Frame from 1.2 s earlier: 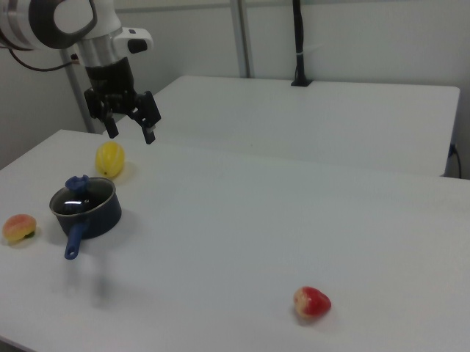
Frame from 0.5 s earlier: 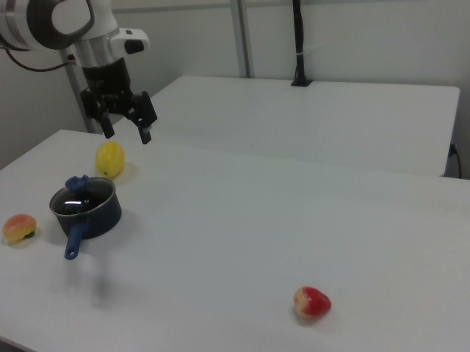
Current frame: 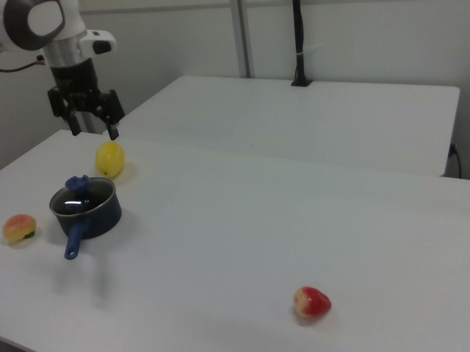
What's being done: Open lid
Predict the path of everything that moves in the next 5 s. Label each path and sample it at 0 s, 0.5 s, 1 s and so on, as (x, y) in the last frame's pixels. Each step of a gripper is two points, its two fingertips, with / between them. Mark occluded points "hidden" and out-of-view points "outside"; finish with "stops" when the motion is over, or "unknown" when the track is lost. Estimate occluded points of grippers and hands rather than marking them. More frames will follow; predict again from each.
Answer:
gripper: (115, 139)/(80, 135) (95, 145)/(63, 141) (93, 156)/(62, 152) (87, 170)/(57, 168) (88, 178)/(59, 178) (93, 183)/(65, 184) (90, 186)/(62, 186) (90, 186)/(68, 187) (89, 186)/(68, 187) (89, 186)/(68, 186) (89, 177)/(68, 178)

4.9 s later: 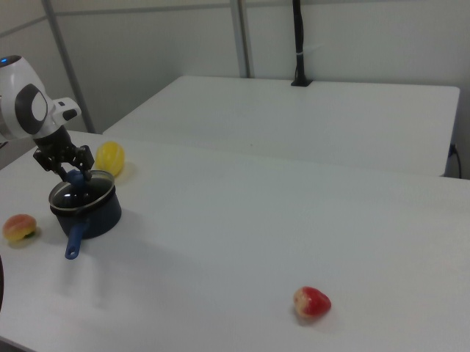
glass lid with blue knob: (81, 190) (87, 184) (92, 179) (105, 201) (119, 230) (134, 260) (143, 269) (149, 274) stops
gripper: (88, 180)/(68, 180) (91, 169)/(70, 169) (99, 165)/(77, 166) (125, 177)/(100, 178) (138, 212)/(113, 212) (147, 248)/(123, 246) (157, 261)/(134, 259) (160, 267)/(136, 265) (164, 268)/(134, 264) (165, 227)/(133, 221) (152, 169)/(121, 164)

